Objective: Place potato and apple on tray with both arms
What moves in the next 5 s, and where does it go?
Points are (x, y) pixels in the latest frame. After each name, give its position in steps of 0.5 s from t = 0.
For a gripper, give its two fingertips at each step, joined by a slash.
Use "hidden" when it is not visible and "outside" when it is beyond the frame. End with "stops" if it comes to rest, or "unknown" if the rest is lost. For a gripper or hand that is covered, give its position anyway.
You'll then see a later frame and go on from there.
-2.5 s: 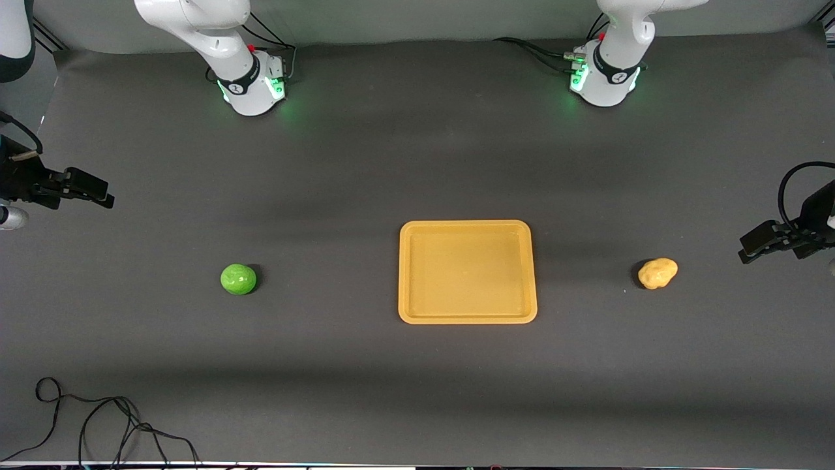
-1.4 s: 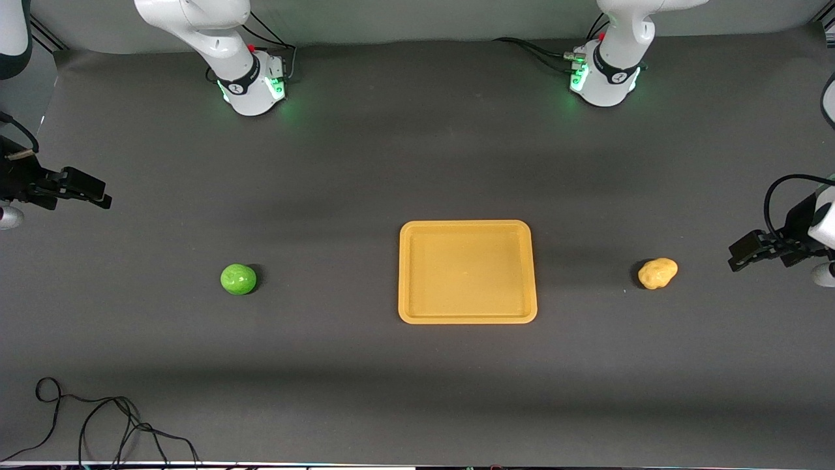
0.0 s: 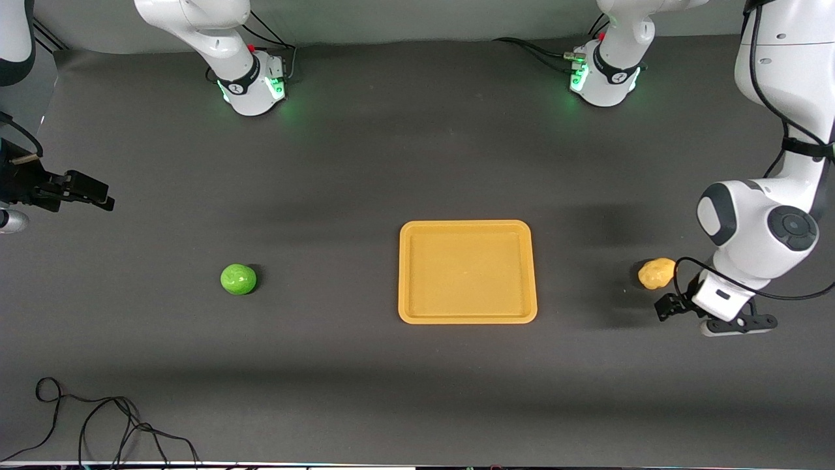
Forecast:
robot's left gripper: (662, 317)/(697, 314) (645, 296)/(678, 294) (652, 290)/(686, 290) (652, 288)/(685, 287) (653, 286)/(677, 286) (655, 287)/(674, 286) (655, 288)/(683, 285) (665, 295)/(686, 283) (690, 298)/(702, 279) (713, 300)/(712, 277) (693, 306)/(682, 283)

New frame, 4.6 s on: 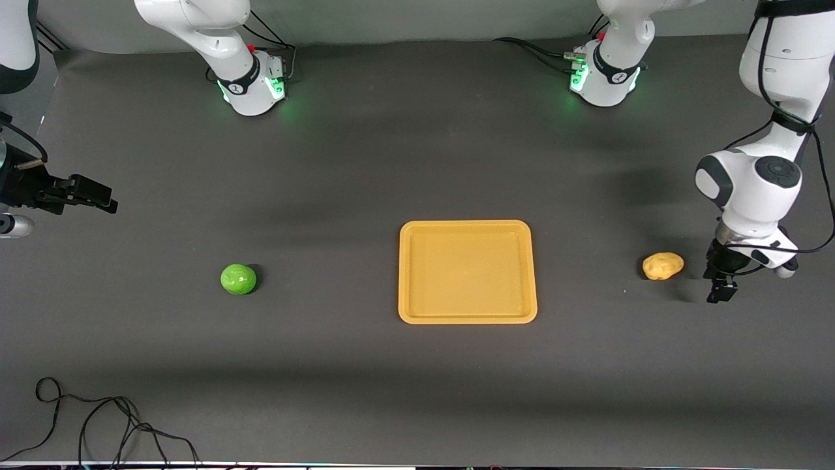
robot's left gripper: (711, 302)/(707, 279) (692, 304)/(681, 282) (695, 302)/(697, 278) (689, 293)/(719, 282) (679, 278)/(721, 278) (661, 278)/(703, 281) (665, 273)/(708, 285) (674, 279)/(718, 290) (681, 278)/(726, 290) (674, 278)/(716, 293) (667, 294)/(706, 301)

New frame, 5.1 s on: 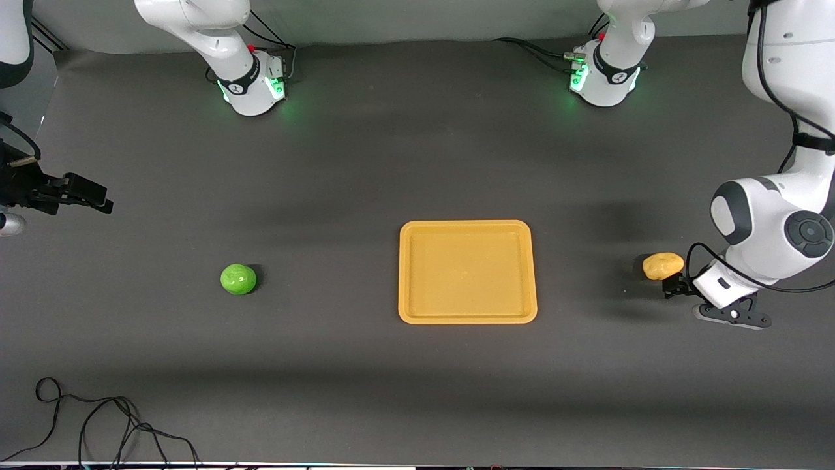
yellow potato: (663, 266) (663, 266) (663, 266) (663, 266) (663, 266) (663, 260) (661, 259) (662, 258) (665, 259) (638, 263) (588, 265)
robot's left gripper: (668, 295)/(708, 302) (659, 288)/(696, 294) (649, 280)/(686, 287) (645, 276)/(681, 284) (645, 274)/(676, 281) (648, 274)/(666, 278) (641, 270)/(676, 278) (642, 263)/(677, 273) (647, 259)/(676, 267) (629, 264)/(650, 269) (573, 269)/(595, 273)

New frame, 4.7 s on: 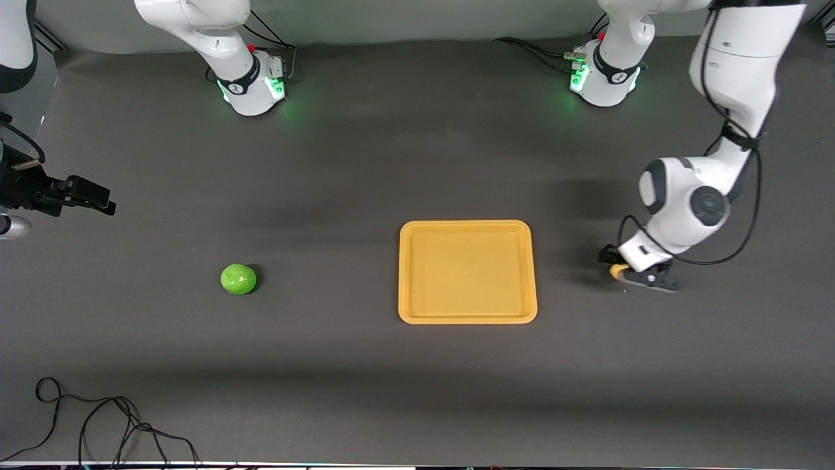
yellow potato: (624, 265) (569, 265) (535, 264) (502, 262) stops
robot's left gripper: (608, 267)/(629, 272) (555, 270)/(576, 272) (509, 270)/(530, 270) (487, 268)/(508, 267) (482, 268)/(510, 267) (479, 271)/(513, 270) (504, 278)/(543, 278) (609, 271)/(655, 274) (686, 261)/(738, 264) (737, 247)/(792, 256) (739, 235)/(793, 243)
robot's right gripper: (62, 211)/(111, 210) (62, 211)/(111, 210) (62, 211)/(111, 210) (61, 211)/(110, 210) (61, 211)/(110, 210) (61, 211)/(110, 210) (58, 211)/(108, 210) (97, 215)/(143, 213) (155, 254)/(197, 252) (200, 272)/(235, 271) (216, 278)/(248, 277)

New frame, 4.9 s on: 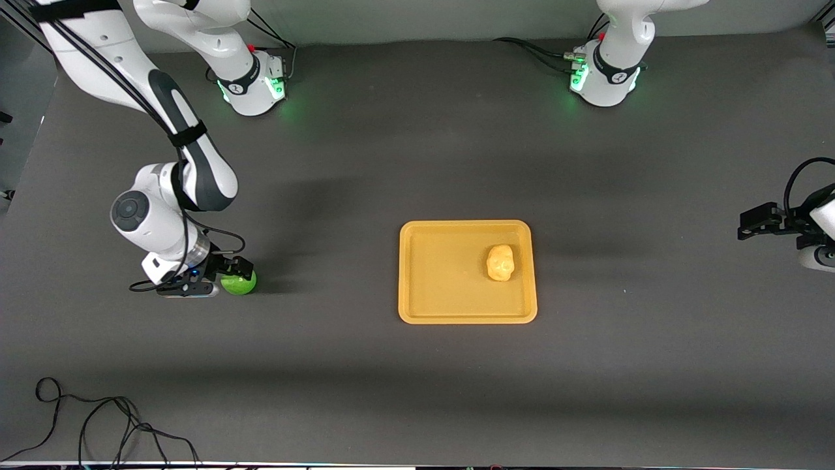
green apple: (237, 279) (224, 280) (211, 280) (212, 278) (279, 264) (388, 250) (459, 247) (453, 258) (448, 263) stops
robot's right gripper: (214, 277)/(247, 277) (218, 279)/(250, 279) (221, 285)/(247, 284) (167, 279)/(200, 278) (260, 263)/(296, 264) (400, 234)/(432, 241) (440, 245)/(470, 250) (436, 259)/(464, 263) (431, 264)/(459, 267) (426, 266)/(461, 271) (410, 239)/(452, 244)

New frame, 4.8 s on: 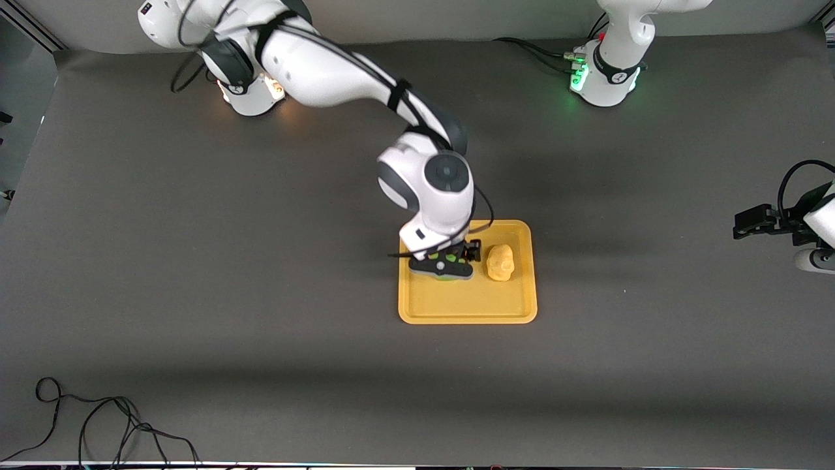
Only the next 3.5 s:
robot's right gripper: (425, 257)/(463, 262) (360, 223)/(407, 227) (216, 216)/(268, 216) (91, 214)/(141, 211) (62, 210)/(113, 210) (52, 210)/(102, 210) (54, 210)/(105, 210) (62, 204)/(111, 204)

